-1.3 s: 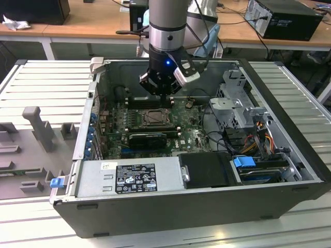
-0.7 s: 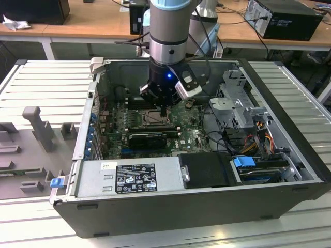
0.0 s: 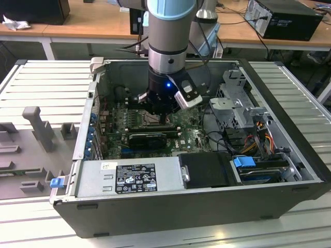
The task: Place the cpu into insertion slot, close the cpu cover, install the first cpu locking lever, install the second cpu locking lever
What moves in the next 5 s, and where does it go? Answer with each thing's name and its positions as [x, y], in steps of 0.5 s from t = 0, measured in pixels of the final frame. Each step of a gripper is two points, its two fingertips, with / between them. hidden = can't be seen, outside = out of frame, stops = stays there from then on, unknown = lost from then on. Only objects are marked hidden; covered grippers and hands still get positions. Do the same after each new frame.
metal cpu locking lever: [156, 119] [155, 121] [154, 123] [154, 124] stops
gripper: [162, 123]/[161, 123] [154, 120]/[154, 120] [153, 124]/[153, 124] [150, 125]/[150, 125] [147, 127]/[147, 127] [146, 127]/[146, 127] [143, 128]/[143, 128] stops

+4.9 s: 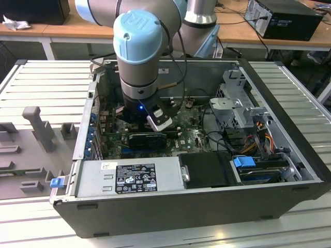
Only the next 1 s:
gripper: [141, 127]/[141, 127] [141, 125]/[141, 125] [141, 120]/[141, 120]

